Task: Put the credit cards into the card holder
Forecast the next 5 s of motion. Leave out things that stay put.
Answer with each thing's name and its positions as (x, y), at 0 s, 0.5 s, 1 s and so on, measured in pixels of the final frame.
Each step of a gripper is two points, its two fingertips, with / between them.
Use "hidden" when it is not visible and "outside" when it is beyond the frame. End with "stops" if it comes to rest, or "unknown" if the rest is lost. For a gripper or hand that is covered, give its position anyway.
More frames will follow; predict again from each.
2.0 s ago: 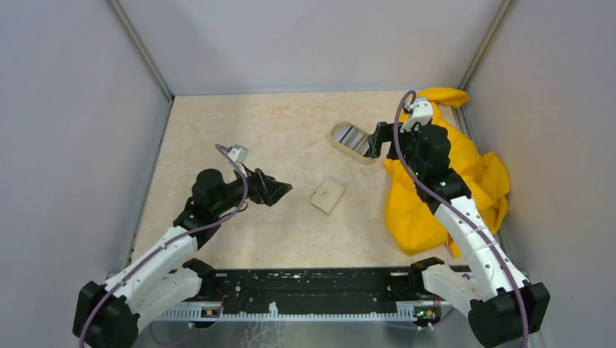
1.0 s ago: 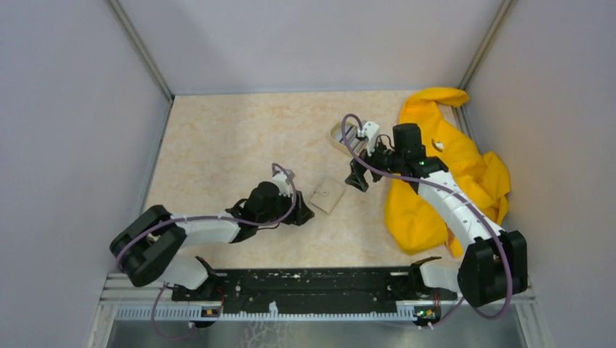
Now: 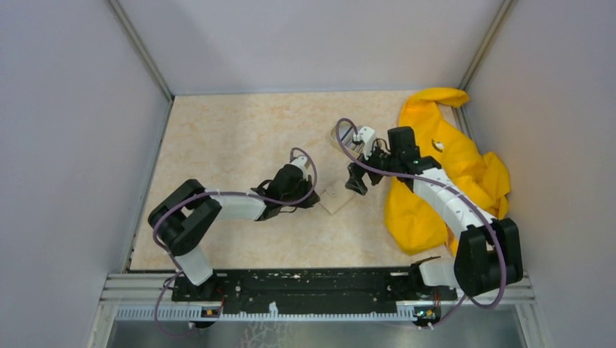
beige card holder with blue sleeves: (336, 196) (336, 225) stops
robot's left gripper: (319, 199)/(319, 199) (315, 224)/(317, 225) (310, 214)/(315, 219) (319, 224)/(321, 225) (325, 228)/(326, 228) (325, 228)/(325, 228) (326, 228)/(326, 228) (326, 228)/(326, 228) (326, 227)/(326, 227) (326, 226)/(326, 226) (320, 219)/(327, 224)
robot's right gripper: (346, 185)/(360, 166) (345, 216)/(348, 196) (340, 223)/(337, 211) (336, 229)/(333, 219) (333, 220)/(333, 219) (332, 218)/(331, 215) (329, 226)/(326, 218) (329, 222)/(329, 219) (330, 218)/(330, 218) (334, 209)/(334, 208) (337, 204)/(337, 204)

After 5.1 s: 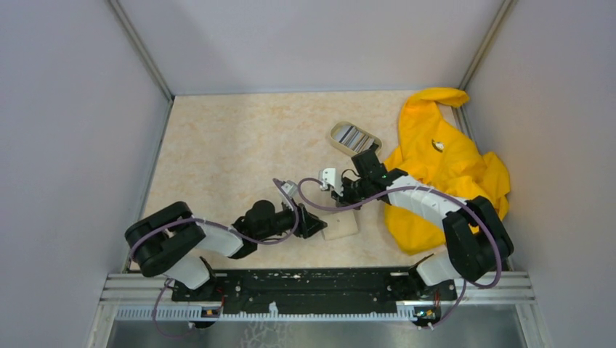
beige card holder with blue sleeves: (340, 225) (340, 225) (341, 224) (345, 217) (348, 207) (350, 197) (349, 199) (348, 200) (344, 204) (340, 213) (337, 220)
robot's left gripper: (318, 218)/(326, 223) (314, 223)/(323, 227) (321, 221)/(326, 222) (327, 220)/(327, 220) (332, 216)/(336, 222) (313, 202)/(325, 220) (327, 194)/(339, 213) (332, 192)/(347, 207) (331, 197)/(331, 197) (325, 206)/(325, 206) (331, 212)/(331, 212)
robot's right gripper: (336, 204)/(336, 204) (335, 204)/(335, 204) (335, 204)/(335, 204) (342, 194)/(342, 194) (349, 172)/(349, 172) (346, 177)/(346, 177) (344, 181)/(344, 181) (343, 183)/(343, 183) (342, 186)/(344, 180) (345, 210)/(345, 183) (341, 219)/(339, 200)

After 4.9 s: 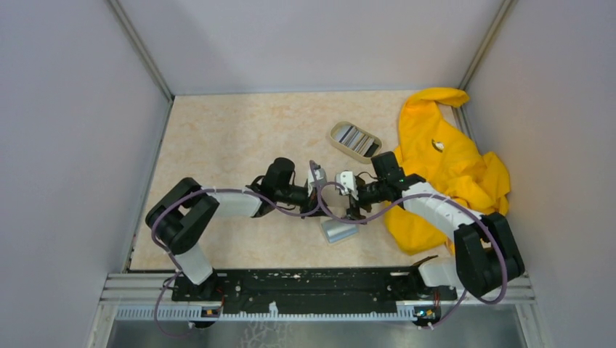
beige card holder with blue sleeves: (338, 221) (335, 216) (336, 212) stops
robot's left gripper: (331, 213)/(331, 213) (329, 208)/(329, 208) (307, 198)/(316, 208) (314, 211)/(320, 215) (313, 213)/(320, 216) (285, 202)/(302, 211) (278, 211)/(296, 219) (284, 217)/(298, 225) (306, 221)/(311, 225) (313, 218)/(316, 220) (317, 214)/(321, 215)
robot's right gripper: (341, 219)/(340, 195) (342, 215)/(341, 208) (343, 202)/(343, 202) (347, 199)/(356, 186) (347, 212)/(347, 183) (346, 233)/(341, 210) (346, 227)/(343, 207) (344, 221)/(343, 209) (340, 214)/(340, 210) (336, 210)/(338, 206) (339, 200)/(345, 193)

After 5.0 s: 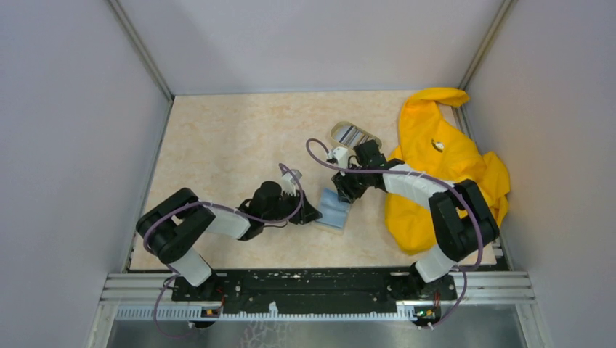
robot's left gripper: (317, 213)/(322, 215) (328, 202)/(333, 204) (293, 197)/(307, 203) (283, 207)/(296, 213) (293, 218)/(304, 223) (310, 213)/(316, 216) (315, 213)/(320, 215) (308, 217)/(313, 219) (305, 219)/(311, 221) (306, 218)/(312, 220) (308, 215)/(314, 217)
robot's right gripper: (340, 199)/(345, 191) (339, 200)/(341, 189) (336, 227)/(335, 208) (335, 223)/(335, 210) (334, 216)/(335, 211) (337, 208)/(342, 197) (336, 204)/(338, 192) (336, 226)/(335, 211) (333, 220)/(333, 214) (342, 214)/(344, 201) (346, 219)/(346, 216)

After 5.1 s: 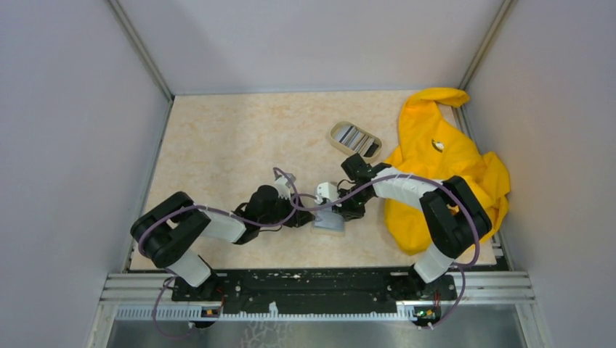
beige card holder with blue sleeves: (330, 211) (333, 213) (337, 214) (343, 212) stops
robot's left gripper: (309, 215)/(314, 217) (309, 217)/(314, 218) (314, 226)/(317, 226) (341, 228)/(344, 229) (310, 191)/(328, 205) (272, 187)/(296, 198) stops
robot's right gripper: (345, 220)/(345, 217) (340, 224)/(340, 221) (349, 205)/(350, 201) (358, 187)/(362, 183) (357, 156)/(376, 140) (357, 135)/(375, 142) (359, 137)/(375, 149) (368, 133)/(386, 144) (375, 137)/(390, 144) (381, 148)/(392, 150) (387, 146)/(389, 146)

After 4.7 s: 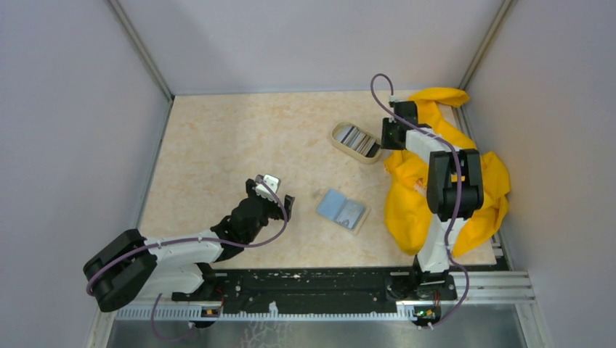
oval beige tray of cards: (356, 142) (360, 144) (360, 158) stops
robot's right gripper: (383, 146)/(389, 146) (387, 148)/(388, 147) (387, 152)/(387, 152) (372, 148)/(385, 140) (367, 151)/(381, 150) (369, 152)/(383, 156) (365, 153)/(378, 158) (355, 153)/(367, 159) (350, 155)/(359, 162) (352, 154)/(360, 161) (357, 152)/(364, 159)

